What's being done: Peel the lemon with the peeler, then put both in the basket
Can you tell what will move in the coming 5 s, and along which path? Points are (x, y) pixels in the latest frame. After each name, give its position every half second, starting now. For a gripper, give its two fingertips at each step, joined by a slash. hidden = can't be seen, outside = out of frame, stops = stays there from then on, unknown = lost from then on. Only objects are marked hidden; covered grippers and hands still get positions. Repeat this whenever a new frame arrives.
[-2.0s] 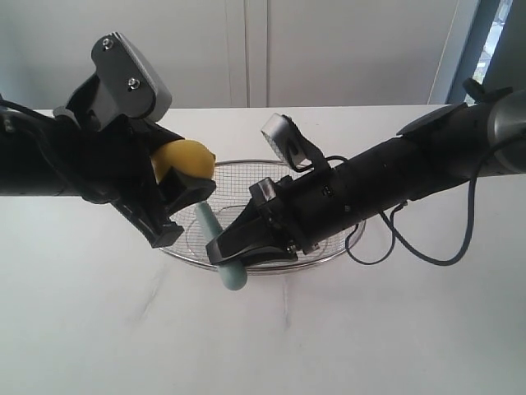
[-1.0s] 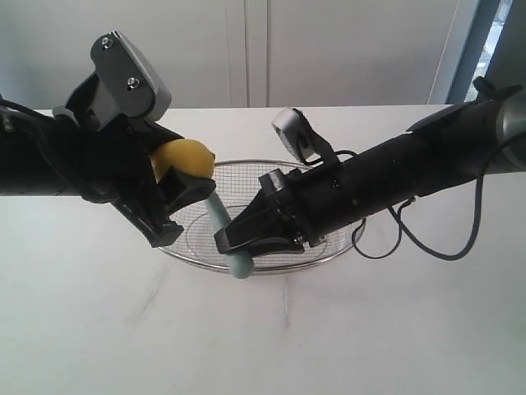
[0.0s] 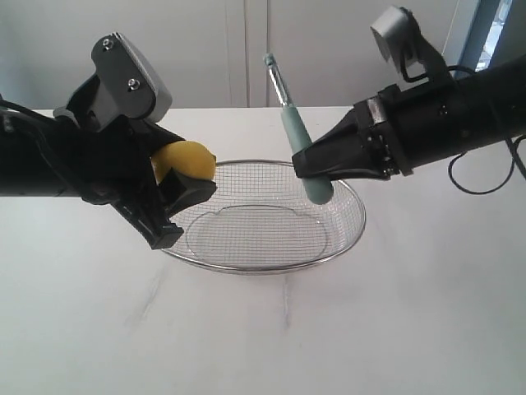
teal peeler: (296, 130) (283, 211) (215, 239) (210, 230) (222, 220) (234, 209) (258, 183) (314, 127) (319, 159) (270, 198) (217, 234)
robot's right gripper: (291, 167)/(302, 172) (276, 241)/(288, 247) (205, 265)/(218, 272) (198, 255)/(212, 263) (206, 249)/(218, 257) (213, 246)/(225, 255) (245, 213)/(256, 224) (312, 139)/(320, 151) (317, 191)/(326, 202) (259, 233)/(272, 241) (203, 263)/(216, 272)

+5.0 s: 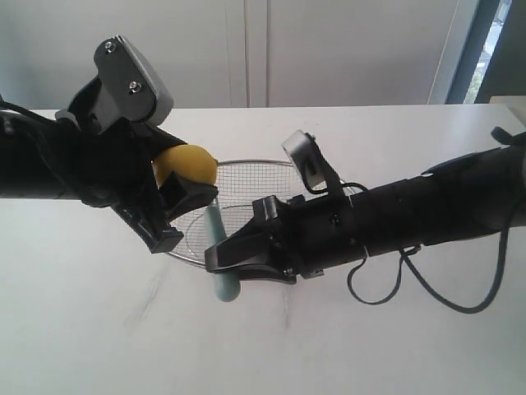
yellow lemon: (185, 168) (183, 165) (178, 156) (175, 150) (175, 150) (175, 150) (167, 150) (147, 150) (69, 133) (35, 144) (28, 145)
teal peeler: (217, 234) (197, 230) (200, 220) (209, 207) (231, 183) (275, 134) (337, 99) (390, 124) (380, 117) (324, 124) (306, 161)
robot's left gripper: (183, 153)/(217, 196) (183, 151)/(217, 194) (175, 132)/(211, 176) (175, 131)/(211, 176) (175, 131)/(211, 176) (175, 131)/(211, 176) (175, 132)/(211, 177) (167, 136)/(196, 193) (44, 119)/(92, 146) (15, 141)/(66, 153) (15, 139)/(66, 151)
robot's right gripper: (203, 263)/(216, 272) (181, 258)/(194, 266) (186, 249)/(197, 258) (194, 239)/(205, 249) (213, 219)/(223, 229) (253, 178)/(262, 188) (326, 125)/(335, 135) (375, 169)/(392, 171) (389, 141)/(410, 136) (325, 165)/(344, 155) (300, 206)/(317, 199)

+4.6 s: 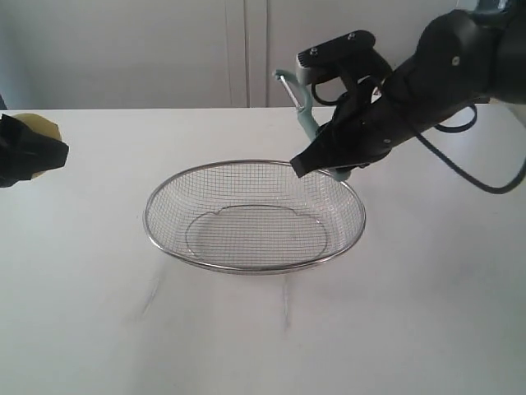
yellow lemon: (28, 146) (28, 145) (28, 145) (28, 145) (28, 145) (29, 144) (48, 139) (92, 134) (164, 143) (190, 166) (200, 193)
teal peeler: (311, 127) (303, 173) (299, 201) (283, 217) (264, 233) stops
robot's left gripper: (15, 141)/(66, 153) (15, 139)/(66, 151) (15, 139)/(66, 151) (15, 139)/(66, 151) (15, 139)/(66, 151) (15, 139)/(66, 151) (23, 133)/(74, 138) (75, 120)/(123, 126) (171, 126)/(210, 138) (187, 161)/(223, 173) (198, 202)/(232, 215)
robot's right gripper: (315, 165)/(333, 155) (300, 216)/(317, 208) (303, 235)/(319, 227) (300, 236)/(322, 226) (295, 200)/(323, 188) (332, 138)/(337, 135) (404, 120)/(404, 120) (425, 115)/(425, 115) (428, 116)/(428, 116) (429, 118)/(429, 118) (431, 123)/(431, 122)

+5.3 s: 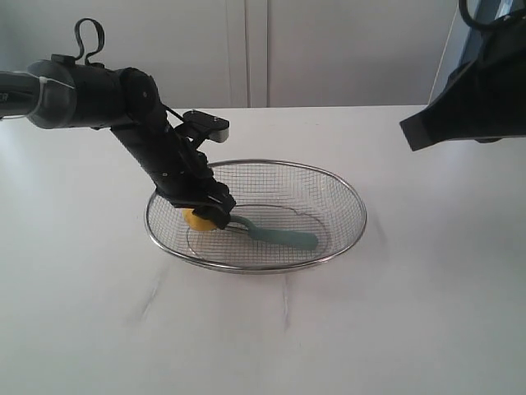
yellow lemon: (202, 212) (193, 225) (215, 230) stops
robot's left gripper: (197, 211)/(231, 224) (197, 211)/(231, 224) (192, 197)/(233, 212) (161, 134)/(169, 138) (94, 109)/(97, 110) (64, 85)/(67, 87) (65, 84)/(68, 86) (47, 63)/(51, 65) outside outside outside

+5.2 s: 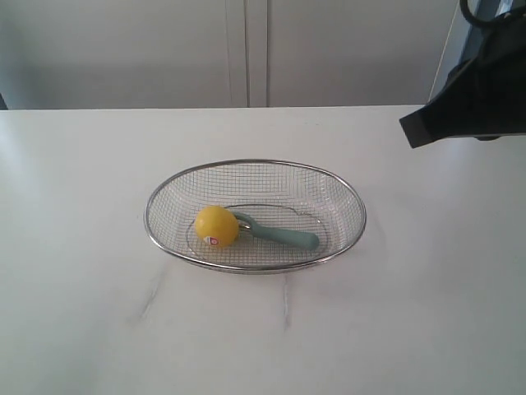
robot's right gripper: (431, 121)/(431, 121) (431, 121)/(431, 121) (431, 120)/(431, 120) (431, 120)/(431, 120) (431, 120)/(431, 120) (431, 120)/(431, 120) (431, 120)/(431, 120) (458, 109)/(458, 109) outside outside outside

